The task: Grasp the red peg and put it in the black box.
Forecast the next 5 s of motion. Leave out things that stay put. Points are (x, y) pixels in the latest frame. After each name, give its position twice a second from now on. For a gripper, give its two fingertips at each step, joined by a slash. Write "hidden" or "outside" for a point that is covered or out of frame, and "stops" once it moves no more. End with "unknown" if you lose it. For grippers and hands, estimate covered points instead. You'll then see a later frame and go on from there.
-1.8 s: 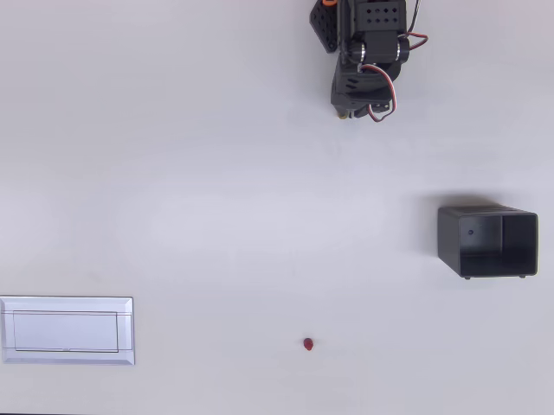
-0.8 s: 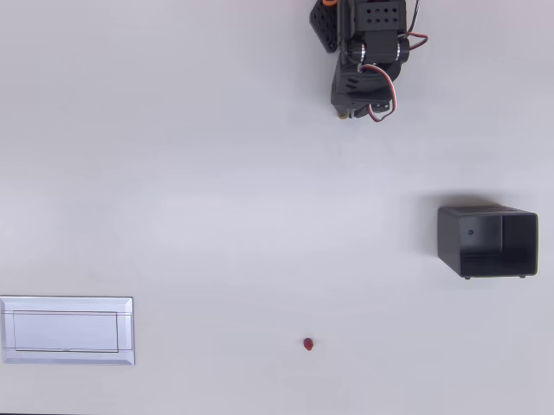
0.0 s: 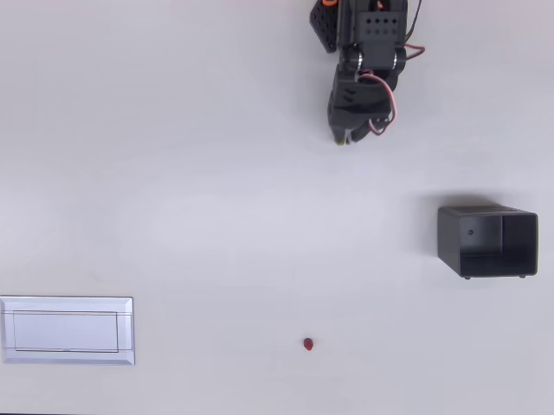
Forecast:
black robot gripper: (340, 143)/(348, 143) (331, 166)/(339, 166) (322, 190)/(330, 190) (314, 220)/(328, 222) (312, 251)/(343, 254) (309, 276)/(343, 280) (305, 299)/(339, 304) (302, 320)/(335, 325) (300, 329)/(333, 334) (299, 338)/(331, 343) (297, 344)/(329, 349)

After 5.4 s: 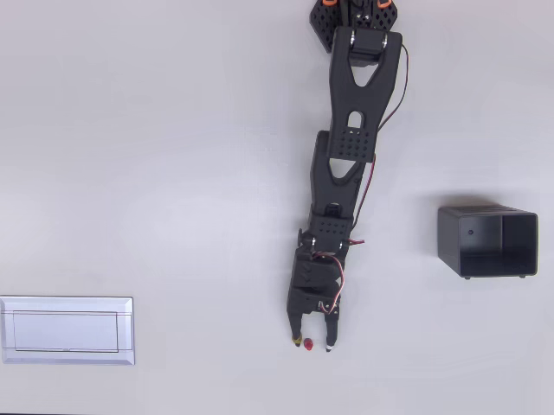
red peg: (308, 344) (307, 344) (306, 343) (305, 343) (305, 340) (307, 324) (347, 313) (410, 309) (448, 292) (481, 271) (500, 253)
black robot gripper: (297, 346)/(328, 351) (297, 345)/(321, 349) (297, 345)/(315, 348) (297, 344)/(311, 347) (297, 340)/(311, 343) (300, 325)/(314, 328) (339, 315)/(354, 316) (400, 312)/(418, 310) (438, 295)/(456, 291) (471, 275)/(488, 268) (497, 260)/(519, 248)

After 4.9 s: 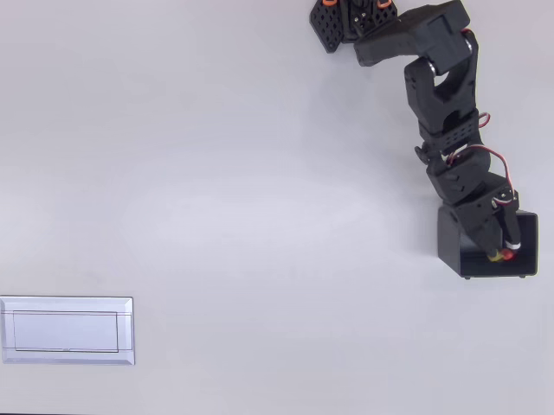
red peg: (506, 254) (473, 246) (467, 244) stops
black robot gripper: (497, 259)/(513, 250) (497, 263)/(539, 239) (435, 265)/(455, 257) (377, 201)/(386, 200) (343, 132)/(351, 132) (341, 123)/(349, 123) (340, 116)/(348, 116) stops

